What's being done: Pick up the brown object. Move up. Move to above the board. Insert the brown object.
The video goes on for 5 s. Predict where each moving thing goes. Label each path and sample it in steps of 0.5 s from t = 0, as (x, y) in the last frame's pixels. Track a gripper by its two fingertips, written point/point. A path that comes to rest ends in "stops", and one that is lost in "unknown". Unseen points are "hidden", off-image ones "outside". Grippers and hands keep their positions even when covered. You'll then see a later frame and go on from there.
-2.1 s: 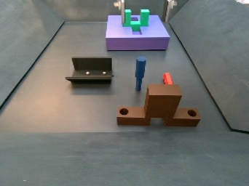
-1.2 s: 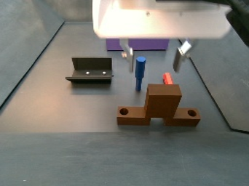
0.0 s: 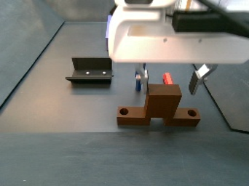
brown T-shaped block with two holes: (161, 107) (161, 107) (161, 107) (161, 107) (161, 108) (162, 108) (164, 109) (167, 108) (165, 106) (164, 101) (169, 78)
gripper: (145, 90)/(188, 91) (145, 99)/(186, 100) (139, 98)/(181, 98) (141, 99)/(182, 99) (145, 100)/(185, 99) (147, 102)/(188, 102) (154, 101)/(179, 101) (158, 100)/(176, 100) (156, 98)/(174, 98) (154, 92)/(173, 93) (158, 73)/(179, 73)

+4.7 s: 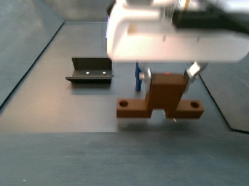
brown T-shaped block with two holes: (163, 98) (173, 65) (164, 29) (157, 0) hidden hidden hidden hidden hidden hidden hidden
gripper: (155, 85)/(175, 86) (165, 42)/(190, 42) outside outside outside outside outside outside outside outside outside

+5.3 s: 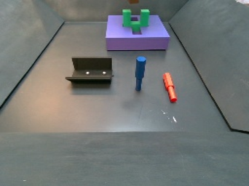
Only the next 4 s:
brown T-shaped block with two holes: (133, 0) (132, 2) (135, 4) (136, 7) (137, 12) (139, 16) (138, 17) (137, 18) (136, 19)
gripper: outside outside outside outside outside (136, 2)/(137, 4) (136, 3)/(136, 6) (134, 4)/(135, 6) (133, 5)/(133, 8)

